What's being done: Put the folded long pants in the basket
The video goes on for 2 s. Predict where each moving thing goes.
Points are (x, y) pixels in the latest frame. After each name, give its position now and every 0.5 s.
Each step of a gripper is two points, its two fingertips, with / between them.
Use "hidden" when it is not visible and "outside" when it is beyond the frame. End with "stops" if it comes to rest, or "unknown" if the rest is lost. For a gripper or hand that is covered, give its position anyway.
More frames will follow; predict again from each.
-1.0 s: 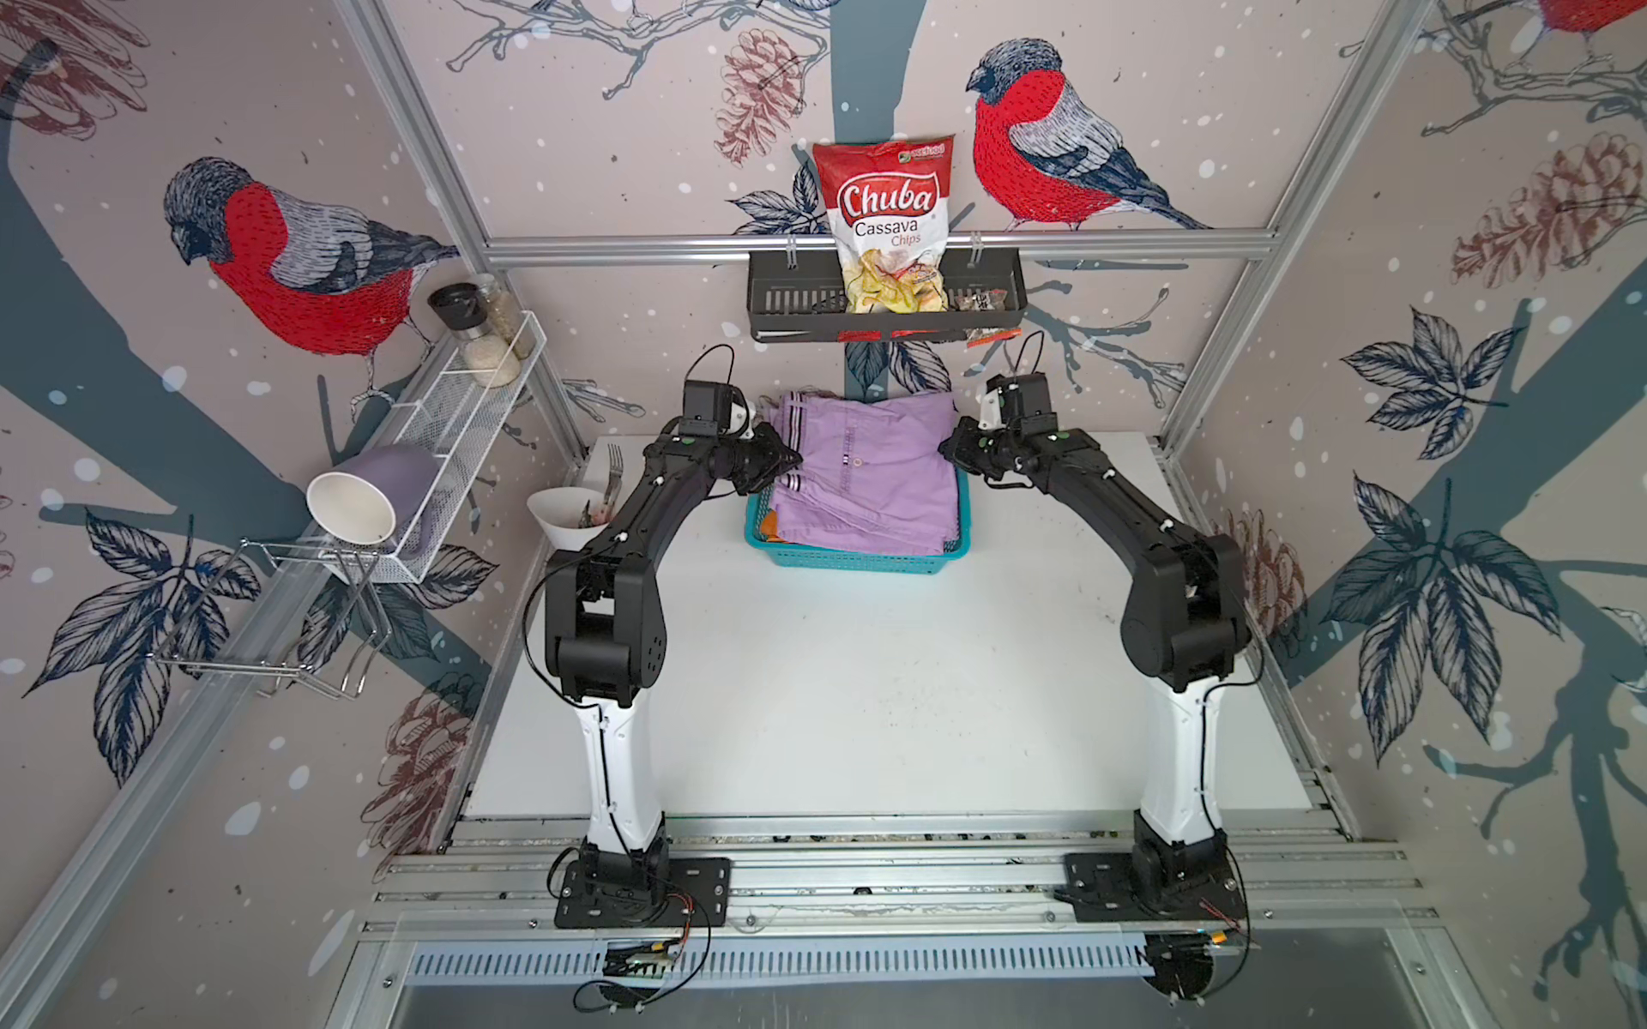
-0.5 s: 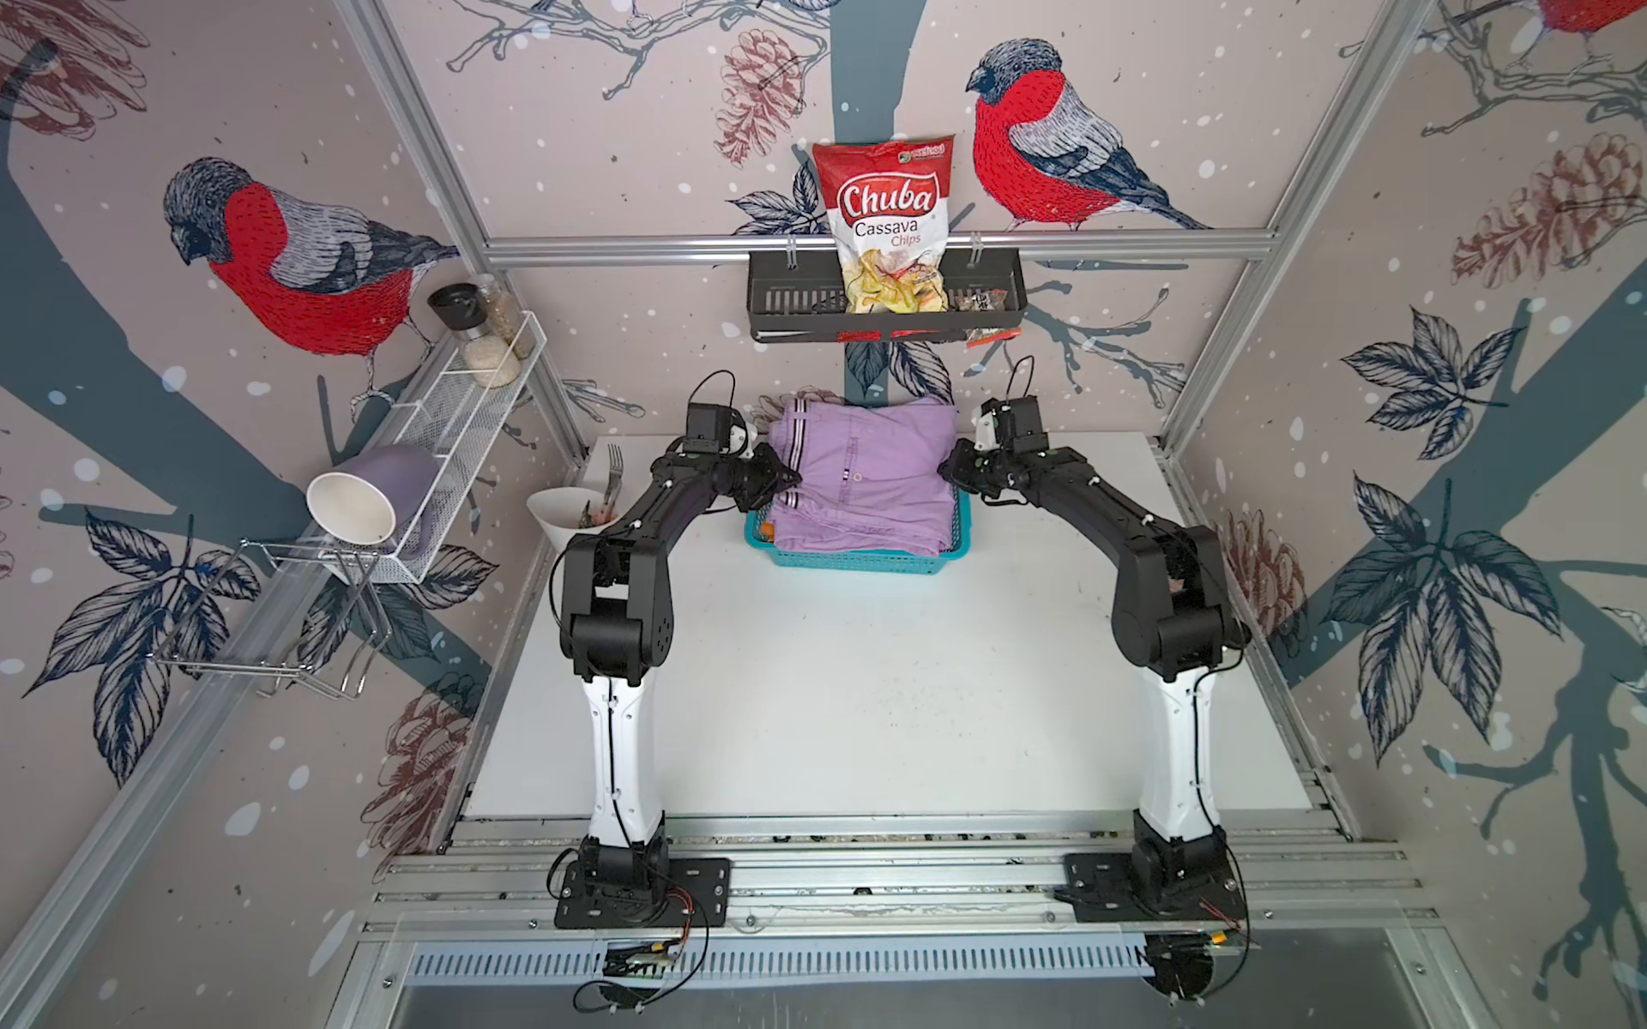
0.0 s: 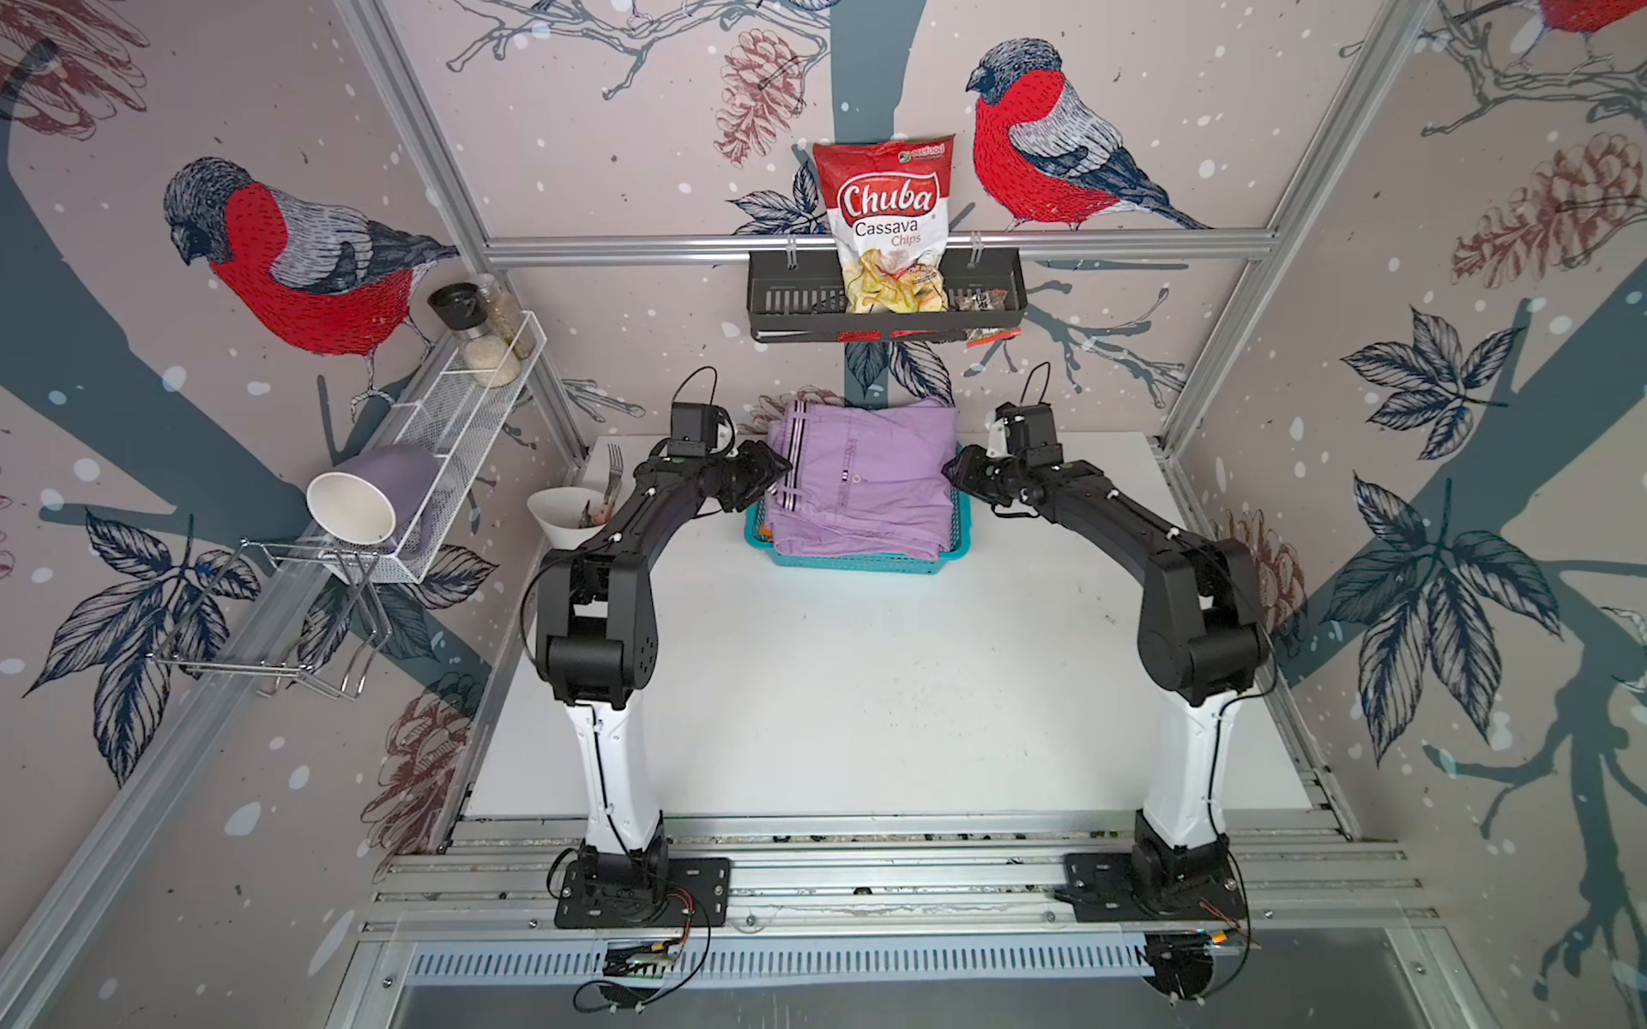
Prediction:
robot's left gripper: (770, 486)/(792, 465) (711, 518)/(753, 486) (615, 611)/(674, 586) (625, 591)/(684, 578) (635, 583)/(696, 576)
robot's right gripper: (941, 468)/(959, 477) (1020, 489)/(1065, 517) (1083, 568)/(1149, 586) (1113, 571)/(1178, 594) (1107, 567)/(1172, 587)

